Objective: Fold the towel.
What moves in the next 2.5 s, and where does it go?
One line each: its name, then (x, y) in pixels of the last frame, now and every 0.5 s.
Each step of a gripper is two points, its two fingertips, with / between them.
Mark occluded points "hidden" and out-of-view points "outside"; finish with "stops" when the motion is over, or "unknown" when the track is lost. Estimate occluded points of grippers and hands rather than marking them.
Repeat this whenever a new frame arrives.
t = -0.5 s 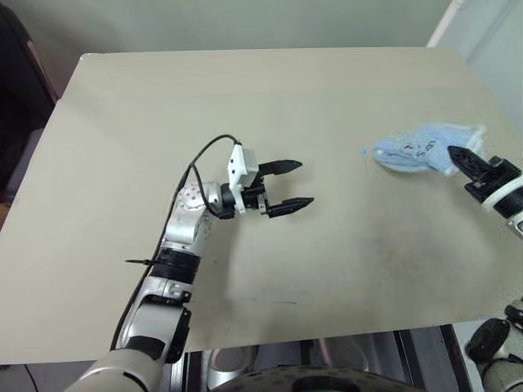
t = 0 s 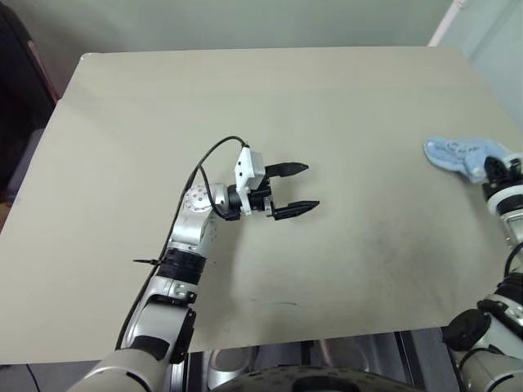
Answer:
light blue towel: (469, 158) (473, 171) (470, 172) (468, 171) (465, 170) (463, 170)
left gripper: (309, 167)/(320, 202) (309, 166)/(320, 201) (300, 170)/(311, 205) (287, 176)/(296, 211) (272, 184)/(280, 219) (254, 189)/(265, 224)
right gripper: (489, 157)/(486, 163) (483, 189)/(480, 195) (456, 180)/(445, 195) (426, 167)/(406, 191) (382, 155)/(360, 190) (330, 165)/(317, 203)

